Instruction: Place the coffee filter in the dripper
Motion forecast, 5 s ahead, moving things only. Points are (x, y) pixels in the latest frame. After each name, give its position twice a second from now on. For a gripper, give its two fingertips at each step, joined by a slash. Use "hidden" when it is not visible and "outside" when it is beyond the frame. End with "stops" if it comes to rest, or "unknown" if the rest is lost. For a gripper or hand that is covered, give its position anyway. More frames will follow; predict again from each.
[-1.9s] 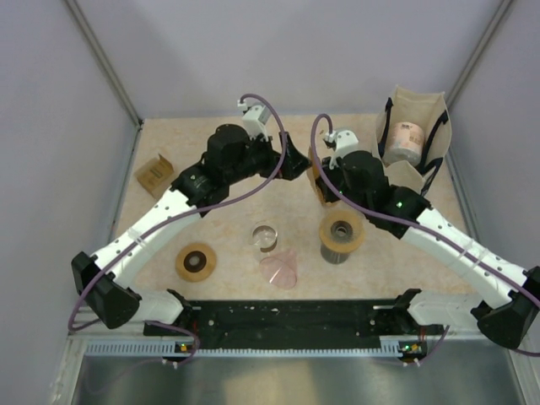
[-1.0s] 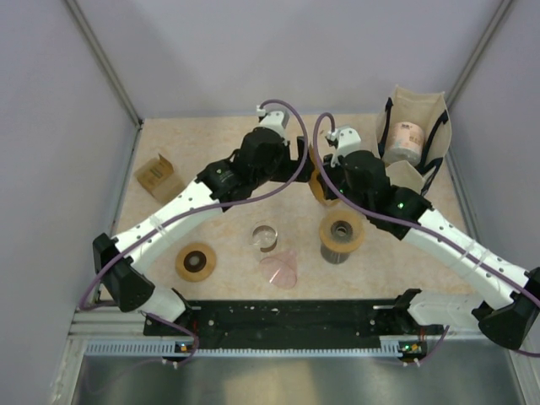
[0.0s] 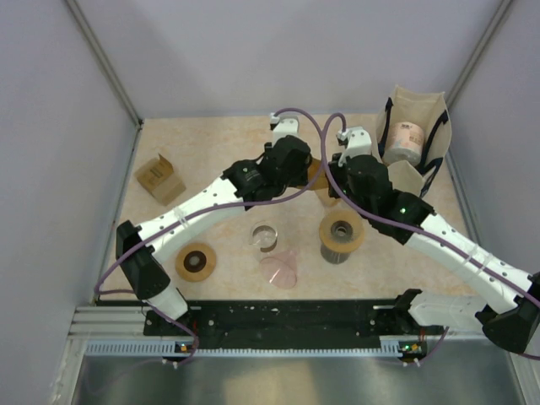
brown paper coffee filter: (317, 175) (319, 177) (318, 186) (318, 203) (329, 209) (335, 217) (339, 222) stops
robot's left gripper: (284, 170)/(301, 170) (284, 171)/(301, 171) (283, 177)/(305, 179) (298, 192)/(322, 203) (287, 190)/(308, 205) (284, 190)/(311, 199) (286, 194)/(313, 202) (288, 195)/(314, 204) (289, 195)/(316, 204) (279, 192)/(307, 199) (273, 190)/(302, 197)
robot's right gripper: (327, 172)/(328, 172) (332, 175)/(332, 175) (333, 178)/(334, 178) (332, 199)/(332, 199) (347, 212)/(347, 212) (357, 224)/(357, 224) (357, 228)/(357, 228) (350, 226)/(362, 227) (357, 213)/(371, 213) (336, 216)/(342, 215) (337, 228)/(343, 228)

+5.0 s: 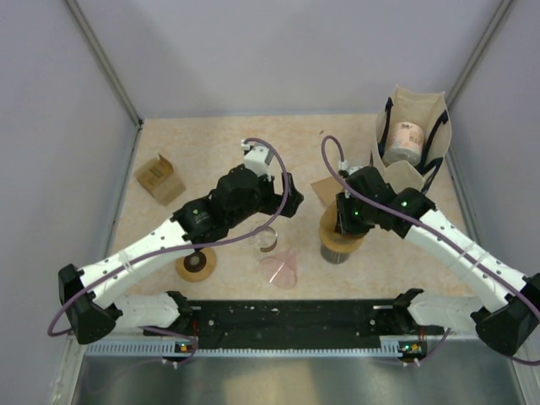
wooden dripper ring: (196, 262) (196, 262) (196, 262) (196, 262) (196, 262) (196, 262) (196, 262) (196, 262) (209, 223) (240, 195) (249, 193)
robot's left gripper: (273, 190)/(302, 196) (272, 189)/(301, 196) (259, 190)/(289, 195) (225, 195)/(254, 190) (182, 222)/(208, 205) (167, 262)/(186, 243) (180, 272)/(192, 259) (188, 268)/(191, 265) (198, 231)/(198, 231) (239, 187)/(239, 187) (251, 185)/(251, 185)
robot's right gripper: (337, 229)/(343, 228) (335, 227)/(341, 226) (341, 213)/(349, 211) (328, 205)/(355, 191) (285, 209)/(310, 193) (307, 196)/(337, 183) (311, 193)/(343, 181) (314, 192)/(345, 180) (309, 196)/(338, 182) (288, 213)/(304, 185) (281, 194)/(283, 175)

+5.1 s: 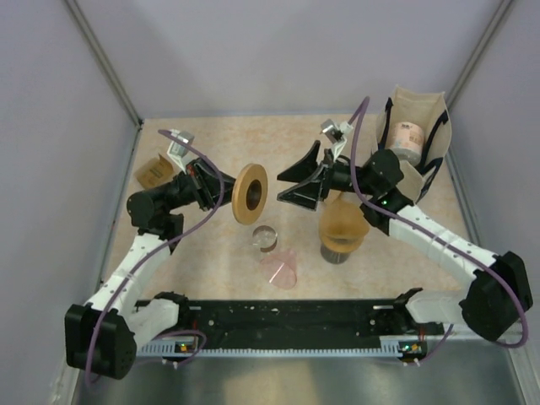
wooden dripper ring: (250, 194) (248, 195) (246, 196) (253, 197) (267, 199) (275, 202) (269, 205) (267, 204) (267, 202) (266, 206) (263, 214)
robot's left gripper: (251, 187)/(251, 187) (253, 187)/(253, 187) (253, 189)/(252, 190) (252, 172)/(256, 175) (220, 199)/(239, 191) (243, 199)/(252, 198) (244, 197)/(250, 197) (249, 201)/(250, 201) (250, 201)/(251, 201) (251, 206)/(251, 206) (246, 216)/(247, 215)
robot's right gripper: (278, 195)/(277, 176) (264, 195)/(254, 180) (261, 192)/(259, 189) (272, 195)/(270, 193) (282, 196)/(282, 195) (288, 199)/(289, 198) (278, 201)/(279, 201) (278, 199)/(278, 199) (276, 196)/(277, 196) (277, 192)/(286, 191) (296, 175)/(317, 172)

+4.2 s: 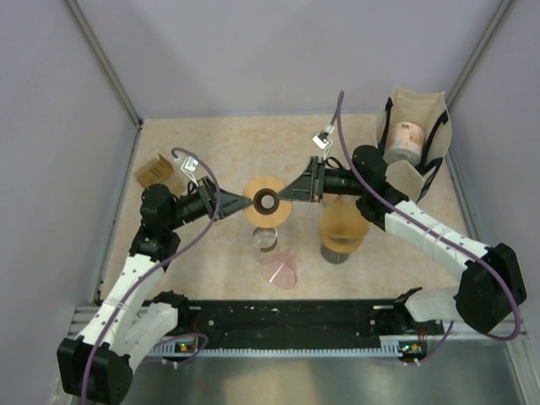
wooden dripper ring: (267, 202) (265, 210) (262, 218) (260, 226) (259, 226) (262, 228) stops
robot's left gripper: (251, 201)/(252, 200) (248, 209)/(248, 209) (246, 220)/(246, 219) (245, 227)/(245, 226) (243, 229)/(244, 228) (246, 230)/(246, 228) (244, 236)/(247, 232) (233, 243)/(247, 231) (206, 230)/(227, 221) (179, 239)/(202, 222) (180, 239)/(203, 222)
robot's right gripper: (277, 196)/(277, 196) (284, 184)/(299, 182) (305, 169)/(327, 167) (307, 169)/(330, 167) (307, 169)/(330, 167) (307, 170)/(330, 169) (309, 171)/(332, 169) (309, 172)/(332, 170) (287, 204)/(312, 182) (262, 258)/(283, 232) (270, 272)/(285, 251)

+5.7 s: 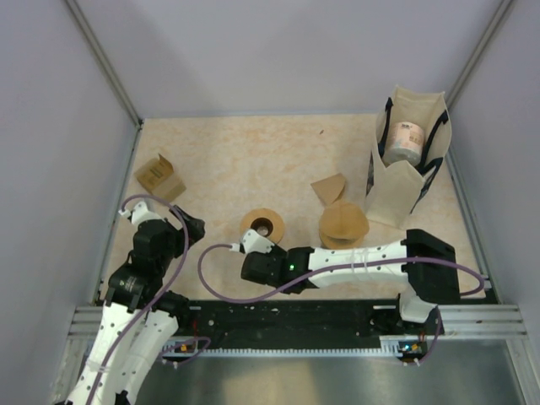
pink glass dripper cone: hidden (272, 287) (261, 263) (260, 230) (260, 217) (261, 217) (262, 218) (262, 218) (261, 217) (262, 215) (264, 211)
robot's left gripper: (179, 239)/(201, 222) (178, 239)/(201, 222) (177, 231)/(200, 214) (187, 222)/(209, 207) (193, 220)/(215, 205) (195, 219)/(216, 205) (202, 214)/(223, 202) (218, 211)/(236, 202) (219, 212)/(237, 202) (216, 213)/(235, 203) (214, 210)/(233, 201)
robot's right gripper: (282, 260)/(284, 258) (282, 267)/(282, 266) (268, 250)/(268, 250) (270, 209)/(271, 209) (277, 208)/(277, 208) (276, 210)/(277, 210) (276, 212)/(277, 212) (278, 211)/(279, 211) (277, 211)/(278, 211) (277, 210)/(278, 210) (278, 208)/(284, 206)

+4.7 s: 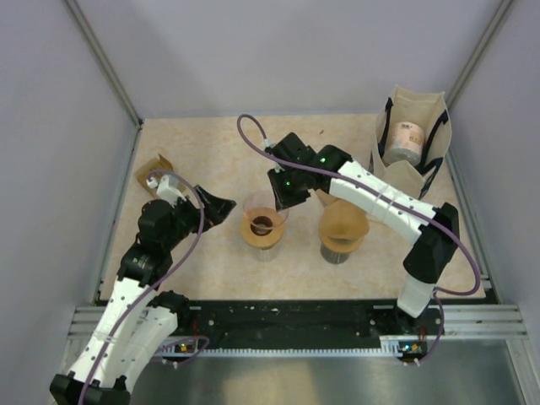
robot's left gripper: (215, 211)/(234, 202) (218, 211)/(237, 204) (229, 217)/(246, 212) (229, 225)/(247, 221) (228, 229)/(245, 225) (222, 223)/(240, 221) (200, 215)/(222, 204) (192, 215)/(215, 201) stops
robot's right gripper: (278, 209)/(283, 207) (275, 208)/(283, 205) (267, 202)/(289, 194) (272, 195)/(297, 187) (273, 191)/(298, 184) (298, 169)/(328, 165) (322, 173)/(348, 170) (323, 179)/(345, 169) (329, 178)/(350, 171) (328, 176)/(341, 173) (329, 177)/(337, 176)

